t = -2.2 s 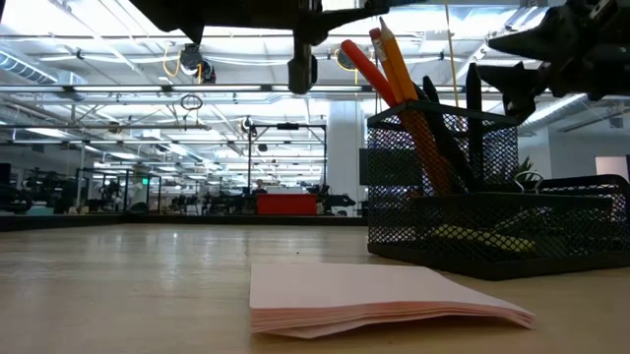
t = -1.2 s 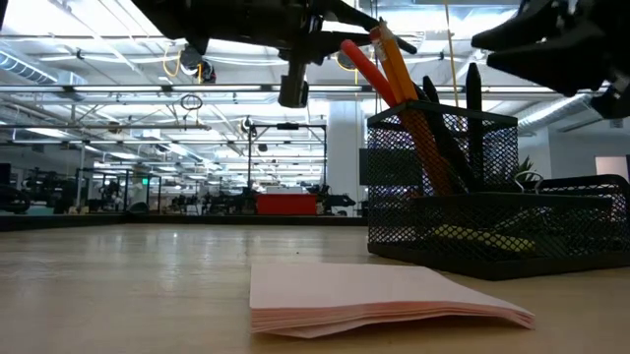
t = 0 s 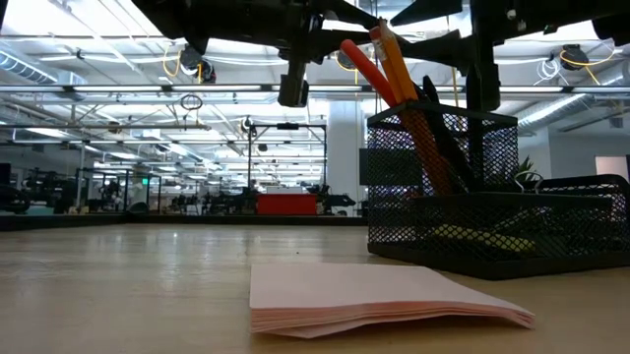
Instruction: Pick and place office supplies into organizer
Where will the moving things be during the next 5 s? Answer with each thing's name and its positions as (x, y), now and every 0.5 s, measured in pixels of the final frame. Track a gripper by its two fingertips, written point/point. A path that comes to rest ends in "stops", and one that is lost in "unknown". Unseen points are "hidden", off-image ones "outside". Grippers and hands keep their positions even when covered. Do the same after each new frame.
black pen with clip: (370, 27) (370, 27) (374, 28) (390, 40) (413, 51) (458, 26) (496, 19) (492, 35) (469, 52) (456, 81) (445, 113)
robot's left gripper: (383, 37)/(384, 29) (383, 37)/(385, 29) (381, 47)/(383, 40) (377, 62)/(384, 30) (370, 62)/(371, 27) (374, 44)/(369, 9) (346, 57)/(336, 28) (271, 84)/(260, 66) (216, 102)/(201, 86) (194, 104)/(176, 88) (193, 108)/(176, 93)
robot's right gripper: (394, 48)/(393, 23) (384, 51)/(383, 35) (388, 52)/(388, 47) (399, 54)/(400, 50) (412, 64)/(413, 60) (437, 24)/(439, 22) outside (454, 27)/(450, 31) (445, 31)/(442, 35) (435, 66)/(431, 70) (433, 59)/(424, 68)

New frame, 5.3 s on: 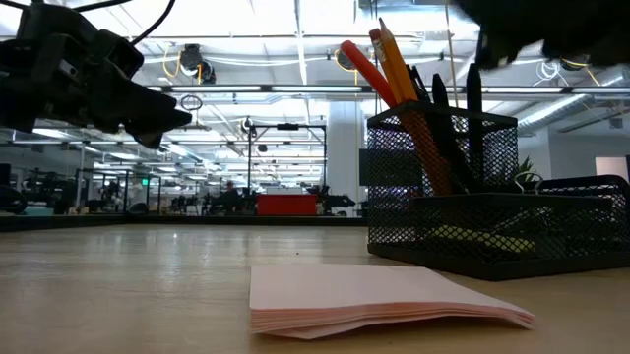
black marker: (475, 155) (475, 155) (475, 155) (475, 155) (475, 155) (476, 155) (477, 155) (477, 154) hidden (463, 159) (463, 159)
robot's left gripper: (193, 118)/(178, 104) (193, 124)/(179, 110) (189, 121)/(171, 111) (179, 118)/(171, 108) (158, 99)/(145, 87) (157, 101)/(144, 85) (163, 104)/(154, 89) stops
robot's right gripper: outside/(453, 1) outside outside outside outside outside (409, 23)/(407, 18) (390, 41)/(386, 30) (434, 93)/(410, 75) (616, 304)/(541, 252) (506, 331)/(467, 284)

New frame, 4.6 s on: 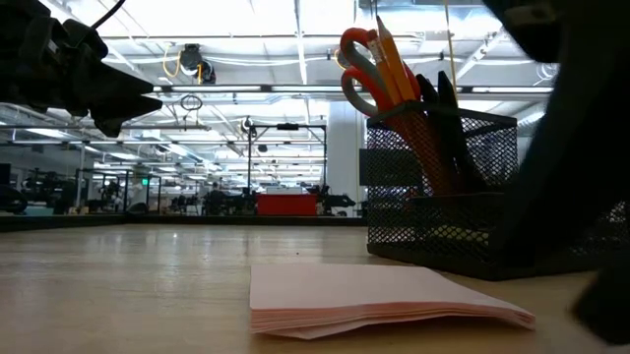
pink sticky note pad: (379, 298) (379, 298) (330, 259) hidden hidden hidden hidden (618, 90) (608, 128) (595, 175) (583, 222)
robot's right gripper: (588, 308)/(524, 258) (482, 315)/(451, 271) (437, 288)/(436, 286) (332, 102)/(332, 102) outside outside outside outside outside (608, 133)/(608, 133) (594, 154)/(583, 136)

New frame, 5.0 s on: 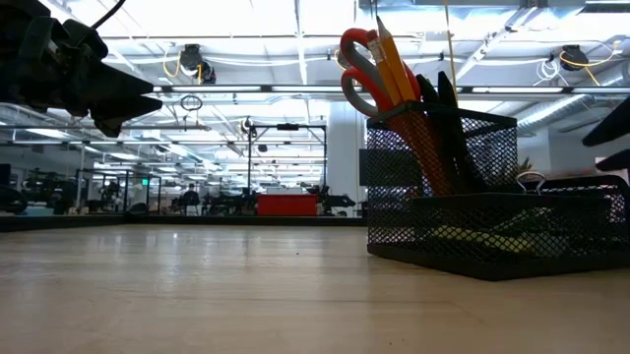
robot's right gripper: (594, 154)/(583, 136) outside/(606, 125) outside outside/(619, 22) outside/(580, 24) (572, 9)/(536, 34) (573, 20)/(540, 41) (555, 53)/(530, 66) (556, 79)/(532, 93) stops

